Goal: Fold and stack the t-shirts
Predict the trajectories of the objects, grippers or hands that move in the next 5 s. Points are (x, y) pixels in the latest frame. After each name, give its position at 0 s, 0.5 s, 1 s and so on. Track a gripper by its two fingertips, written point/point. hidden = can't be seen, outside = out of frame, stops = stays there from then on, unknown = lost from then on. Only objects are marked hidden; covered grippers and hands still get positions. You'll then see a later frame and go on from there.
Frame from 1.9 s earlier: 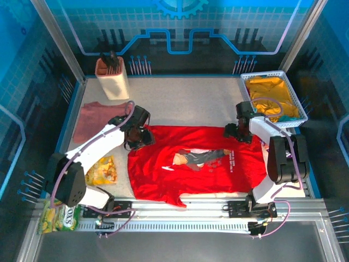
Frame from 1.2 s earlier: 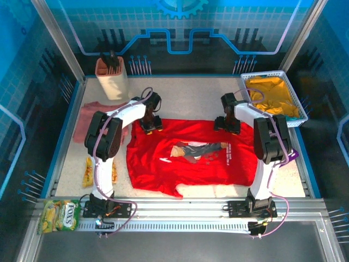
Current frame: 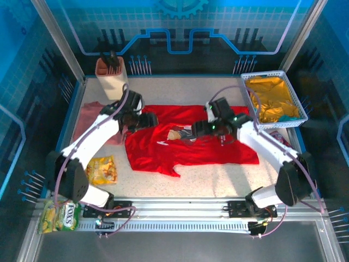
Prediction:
robot's left gripper: (142, 127)/(154, 123) (125, 153)/(138, 148) (123, 159)/(135, 154) (123, 160)/(136, 155) (125, 160)/(137, 155) (137, 165)/(148, 161) (151, 162)/(160, 159) (154, 157)/(161, 155) (156, 146)/(156, 146) (149, 134)/(150, 134) (145, 149)/(154, 145)
robot's right gripper: (195, 131)/(211, 129) (176, 183)/(187, 175) (169, 179)/(180, 172) (168, 179)/(176, 174) (167, 154)/(167, 154) (173, 141)/(175, 142) (173, 129)/(185, 134) (211, 136)/(224, 142) (221, 146)/(233, 153) (222, 146)/(234, 153) (226, 150)/(239, 158)

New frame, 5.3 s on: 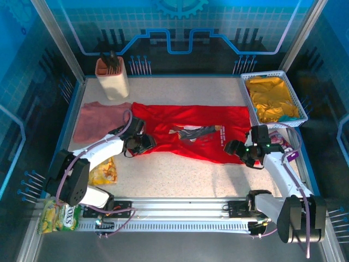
red t-shirt: (191, 133) (191, 133) (191, 133) (191, 133) (190, 132) (190, 130) (190, 127) (190, 124) stops
robot's left gripper: (147, 148)/(153, 145) (151, 149)/(156, 146) (154, 141)/(154, 141) (151, 140)/(151, 139) (150, 140)/(150, 140) (146, 114)/(146, 114) (143, 105)/(143, 105) (141, 103)/(141, 103) (142, 102)/(143, 102) (144, 98)/(144, 98) (143, 99)/(144, 99)
robot's right gripper: (227, 150)/(240, 158) (237, 153)/(249, 163) (246, 157)/(255, 166) (250, 161)/(255, 166) (253, 158)/(253, 158) (252, 145)/(252, 145) (252, 137)/(252, 137) (249, 131)/(249, 131) (249, 130)/(249, 130) (250, 130)/(250, 130) (246, 126)/(250, 132)

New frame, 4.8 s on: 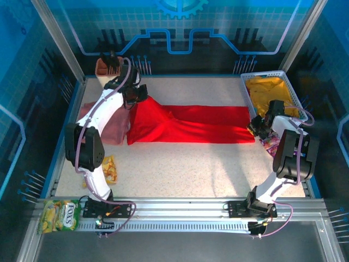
robot's left gripper: (143, 97)/(144, 97) (137, 101)/(149, 99) (154, 105)/(163, 102) (163, 113)/(172, 109) (166, 110)/(171, 108) (165, 109)/(173, 108) (167, 113)/(173, 113) (169, 110)/(169, 110) (162, 108)/(172, 108) (150, 122)/(160, 120) (152, 124)/(162, 122)
robot's right gripper: (248, 129)/(250, 131) (243, 121)/(251, 131) (240, 124)/(249, 135) (237, 129)/(246, 140) (237, 129)/(246, 140) (235, 130)/(244, 140) (235, 130)/(243, 141) (234, 130)/(242, 141) (233, 132)/(241, 142) (224, 113)/(235, 120) (218, 119)/(230, 123)

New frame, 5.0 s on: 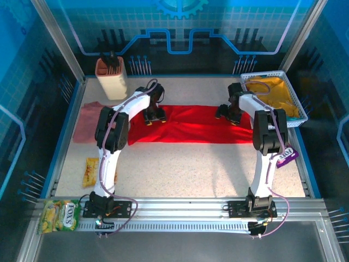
red t-shirt: (190, 124) (186, 130) (182, 137) (183, 145) (184, 146) (186, 143) (191, 136) (195, 130) stops
robot's left gripper: (152, 124)/(162, 122) (155, 118)/(165, 117) (165, 114)/(174, 112) (177, 114)/(187, 112) (147, 116)/(159, 113) (138, 146)/(150, 142) (147, 165)/(158, 162) (152, 173)/(162, 170) (164, 175)/(173, 173) (170, 175)/(177, 174) (173, 176)/(178, 175)
robot's right gripper: (218, 118)/(230, 123) (207, 135)/(221, 138) (177, 162)/(191, 165) (170, 161)/(185, 163) (175, 117)/(190, 118) (178, 115)/(191, 115) (190, 98)/(201, 102) (193, 93)/(207, 100) (214, 129)/(229, 135) (218, 169)/(229, 174) (213, 174)/(220, 177)

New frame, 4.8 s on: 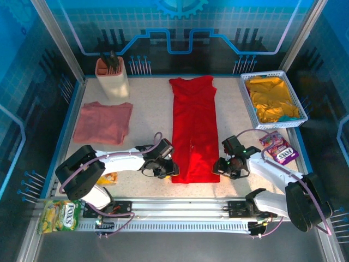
red t-shirt: (195, 130) (194, 134) (194, 138) (193, 127) (193, 120) (193, 119) stops
robot's left gripper: (172, 176)/(177, 174) (176, 176)/(177, 176) (173, 186)/(174, 186) (176, 157)/(176, 157) (174, 133)/(174, 132) (175, 122)/(176, 121) (164, 121)/(172, 116) (173, 134)/(182, 129) (172, 136)/(181, 131) (171, 136)/(179, 131) (178, 130)/(186, 125)
robot's right gripper: (215, 172)/(224, 175) (216, 179)/(216, 179) (222, 185)/(222, 185) (219, 159)/(219, 159) (214, 129)/(214, 129) (211, 120)/(211, 120) (209, 115)/(221, 122) (197, 125)/(209, 135) (192, 121)/(203, 131) (188, 111)/(198, 122) (189, 104)/(199, 116)

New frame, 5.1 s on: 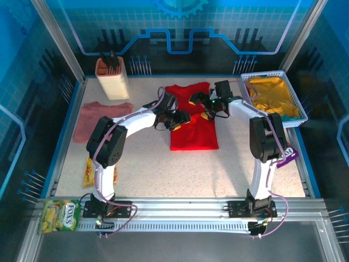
red t-shirt: (192, 117) (192, 117) (192, 117) (192, 117) (192, 117) (192, 117) (192, 117) (193, 116) (193, 134) (193, 141) (192, 136)
robot's left gripper: (180, 126)/(189, 122) (174, 114)/(181, 109) (172, 147)/(180, 144) (171, 150)/(179, 147) (167, 154)/(177, 150) (169, 153)/(176, 150) (170, 152)/(176, 149) (177, 145)/(177, 145) (173, 160)/(173, 160) (174, 172)/(174, 172) (174, 151)/(175, 150)
robot's right gripper: (190, 103)/(201, 114) (201, 118)/(215, 128) (214, 140)/(223, 144) (212, 145)/(220, 149) (211, 146)/(218, 150) (215, 148)/(217, 149) (215, 148)/(215, 148) (215, 149)/(215, 149) (221, 164)/(221, 164) (226, 170)/(226, 170) (226, 147)/(226, 147)

